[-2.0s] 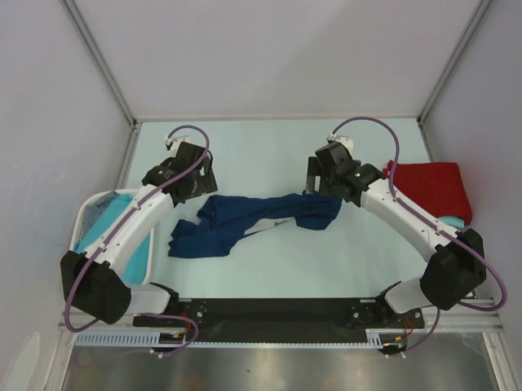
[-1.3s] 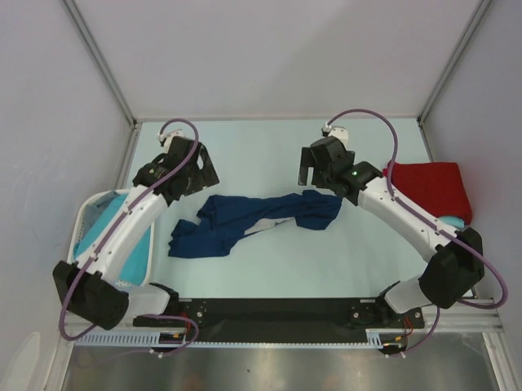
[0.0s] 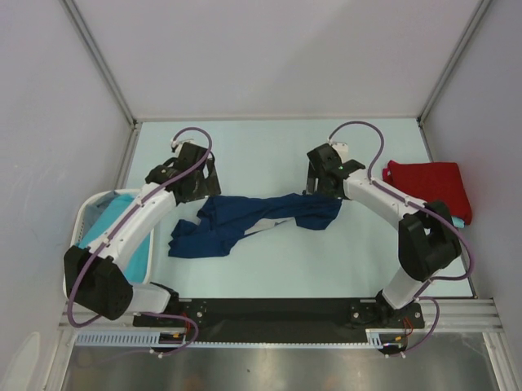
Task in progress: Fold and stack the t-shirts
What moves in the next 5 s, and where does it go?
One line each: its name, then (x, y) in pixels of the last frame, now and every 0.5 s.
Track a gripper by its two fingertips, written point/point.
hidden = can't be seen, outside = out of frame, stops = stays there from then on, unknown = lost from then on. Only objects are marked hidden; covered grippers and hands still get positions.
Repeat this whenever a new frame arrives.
navy blue printed t-shirt: (249, 222) (249, 222) (249, 222) (249, 222) (249, 222) (249, 222) (249, 222) (248, 221) (243, 217) (242, 209) (244, 200)
robot's left gripper: (184, 198)/(212, 191) (185, 198)/(213, 192) (186, 200)/(214, 194) (186, 200)/(214, 194) (191, 209)/(218, 204) (198, 221)/(222, 217) (210, 221)/(214, 220) (212, 220)/(212, 220) (209, 171)/(209, 171) (208, 152)/(208, 152) (204, 139)/(204, 139)
robot's right gripper: (315, 191)/(341, 194) (313, 192)/(333, 195) (312, 190)/(323, 192) (310, 184)/(330, 187) (314, 213)/(336, 216) (313, 213)/(336, 215) (313, 212)/(336, 214) (313, 212)/(336, 214) (312, 211)/(335, 213) (311, 205)/(333, 207) (311, 202)/(334, 203)

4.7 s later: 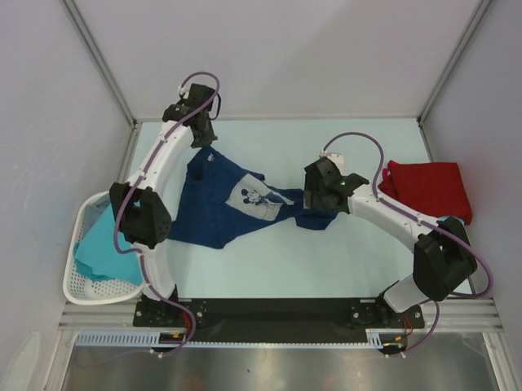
navy blue printed t-shirt: (243, 203) (245, 199) (246, 195) (247, 195) (249, 191) (253, 186) (255, 183) stops
robot's left gripper: (204, 145)/(204, 145) (205, 144)/(205, 144) (187, 158)/(212, 151) (183, 200)/(207, 194) (184, 199)/(207, 193) (187, 206)/(210, 201) (213, 220)/(234, 219) (219, 221)/(239, 221) (219, 209)/(238, 207) (225, 213)/(231, 213) (227, 213)/(228, 213)
robot's right gripper: (310, 204)/(333, 205) (311, 201)/(333, 202) (305, 203)/(328, 204) (315, 203)/(316, 203) (316, 173)/(316, 173) (315, 153)/(331, 157) (306, 166)/(329, 170) (310, 178)/(334, 181) (310, 184)/(333, 186) (311, 184)/(334, 186) (311, 191)/(334, 193)

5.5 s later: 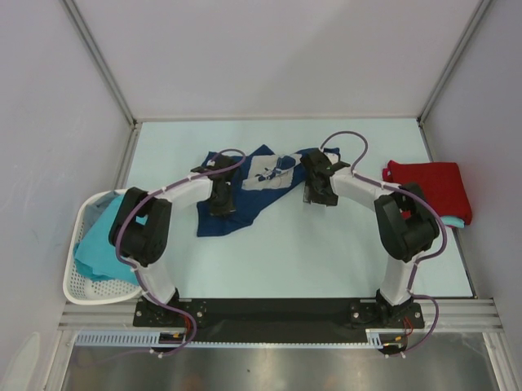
navy blue printed t-shirt: (255, 183) (259, 179) (271, 167) (258, 169) (244, 171) (237, 166) (241, 160) (248, 162) (252, 164) (250, 160) (249, 156)
robot's left gripper: (225, 217)/(226, 217) (222, 213)/(223, 213) (227, 169)/(227, 169) (208, 120)/(208, 120) (212, 96)/(212, 96) (223, 76)/(224, 76) (230, 61)/(231, 61) (235, 70)/(236, 70) (242, 80)/(242, 80) (243, 82)/(243, 82) (239, 81)/(239, 81)
robot's right gripper: (312, 202)/(327, 204) (307, 197)/(318, 199) (298, 200)/(310, 200) (295, 185)/(308, 185) (282, 200)/(297, 198) (278, 223)/(294, 218) (264, 227)/(280, 220) (250, 231)/(266, 222) (238, 226)/(254, 216) (234, 222)/(249, 212) (241, 215)/(255, 206)

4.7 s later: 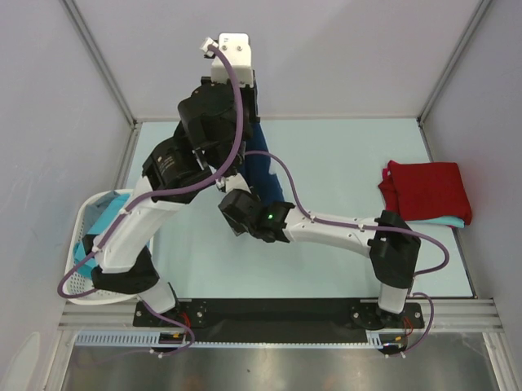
navy blue printed t-shirt: (249, 157) (249, 156) (248, 156) (247, 156) (247, 156) (247, 156) (247, 157) (249, 158) (249, 160) (239, 169) (248, 168)
robot's left gripper: (241, 81)/(241, 81) (238, 80)/(238, 80) (235, 80)/(235, 80) (234, 81)/(234, 81) (234, 82)/(234, 82) (230, 82)/(230, 82) (235, 84)/(235, 84) (238, 85)/(238, 85) (235, 82)/(235, 82) (205, 76)/(205, 76) (205, 86)/(205, 86)
robot's right gripper: (237, 220)/(252, 210) (238, 215)/(252, 206) (236, 212)/(247, 206) (233, 212)/(247, 204) (237, 208)/(244, 203) (239, 203)/(239, 203) (235, 206)/(249, 197) (239, 198)/(239, 198) (241, 197)/(241, 197) (262, 210)/(262, 210) (309, 157)/(309, 157)

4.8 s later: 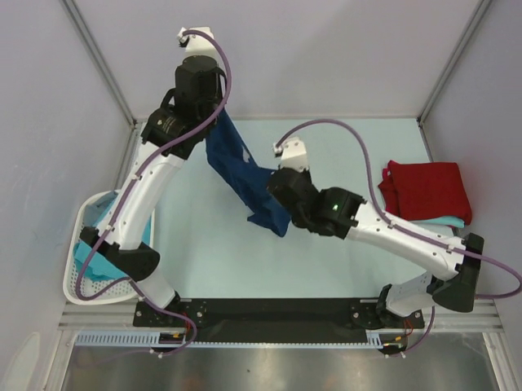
navy blue printed t-shirt: (244, 175) (254, 158) (263, 141) (261, 147) (265, 148) (267, 150) (277, 163) (274, 158) (271, 151) (267, 143) (264, 127)
robot's left gripper: (206, 82)/(206, 82) (189, 97)/(189, 97) (177, 98)/(177, 98) (178, 89)/(178, 89) (169, 74)/(169, 74) (141, 88)/(141, 88) (121, 88)/(121, 88) (116, 77)/(116, 77) (141, 62)/(141, 62) (173, 57)/(173, 57) (172, 43)/(172, 43)
robot's right gripper: (291, 180)/(291, 180) (355, 111)/(355, 111) (363, 96)/(363, 96) (367, 98)/(367, 98) (381, 92)/(381, 92) (424, 92)/(424, 92) (432, 97)/(432, 97) (421, 89)/(421, 89) (376, 84)/(376, 84) (373, 69)/(373, 69) (361, 63)/(361, 63)

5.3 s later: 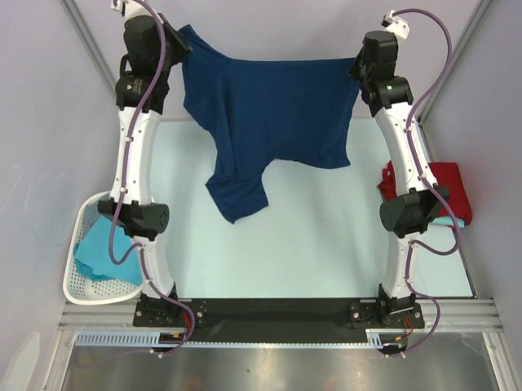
navy blue printed t-shirt: (263, 116) (262, 104) (257, 101) (260, 99) (260, 85) (261, 97) (256, 117) (242, 139) (252, 136) (271, 96) (263, 70)
robot's left gripper: (183, 36)/(183, 36) (180, 11)/(180, 11) (183, 12)/(183, 12) (187, 13)/(187, 13) outside outside outside outside outside (195, 4)/(195, 4) (189, 6)/(189, 6)
robot's right gripper: (360, 63)/(360, 63) (352, 42)/(352, 42) (354, 44)/(354, 44) (348, 47)/(348, 47) (361, 23)/(361, 23) (374, 2)/(374, 2) (352, 28)/(352, 28) (369, 19)/(369, 19) (365, 23)/(365, 23) (353, 34)/(353, 34) (350, 38)/(358, 41)

